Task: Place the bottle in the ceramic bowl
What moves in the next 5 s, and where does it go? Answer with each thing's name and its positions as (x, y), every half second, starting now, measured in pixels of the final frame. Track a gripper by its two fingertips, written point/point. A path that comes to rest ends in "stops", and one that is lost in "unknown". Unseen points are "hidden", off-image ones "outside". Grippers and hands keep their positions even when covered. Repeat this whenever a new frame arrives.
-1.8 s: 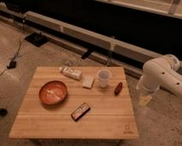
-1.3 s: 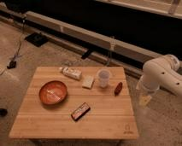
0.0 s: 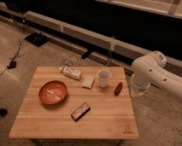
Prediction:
robot's right gripper: (132, 97)/(130, 90) (120, 89)/(119, 86) (114, 84)/(113, 82) (107, 80)/(105, 77) (103, 78)/(99, 73) (98, 77)/(91, 70) (96, 75)/(92, 71) (94, 75)/(90, 71) (92, 74)/(85, 69) (91, 74)/(80, 67) (86, 75)/(75, 69)

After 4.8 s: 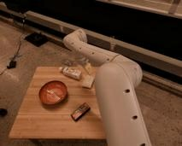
robot's right gripper: (88, 75)/(77, 68) (86, 77)/(76, 71) (86, 80)/(75, 73) (85, 80)/(75, 74) (83, 78)/(74, 70) (81, 76)/(75, 67) (78, 76)/(74, 67) (77, 77)/(73, 68) (77, 77)/(73, 68) (79, 79)/(76, 70) (78, 79)/(76, 70)

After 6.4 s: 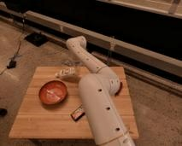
white plastic bottle: (66, 73) (66, 73) (69, 74) (69, 74) (68, 74) (67, 74) (65, 74) (64, 74) (63, 74) (62, 74) (64, 77)
robot's right gripper: (76, 76)/(74, 67) (76, 76)/(74, 67) (76, 78)/(73, 67) (76, 80)/(73, 69) (75, 82)/(72, 73) (73, 79)/(72, 76) (73, 74)/(73, 74) (72, 73)/(72, 71) (73, 77)/(70, 69) (73, 78)/(70, 70) (74, 79)/(70, 69)

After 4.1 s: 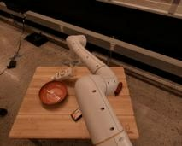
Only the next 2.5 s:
white plastic bottle: (62, 74) (61, 74) (65, 77) stops
robot's right gripper: (73, 77)/(70, 69) (73, 78)/(70, 70) (74, 80)/(70, 70) (72, 84)/(68, 73) (71, 85)/(69, 73) (71, 81)/(70, 76)

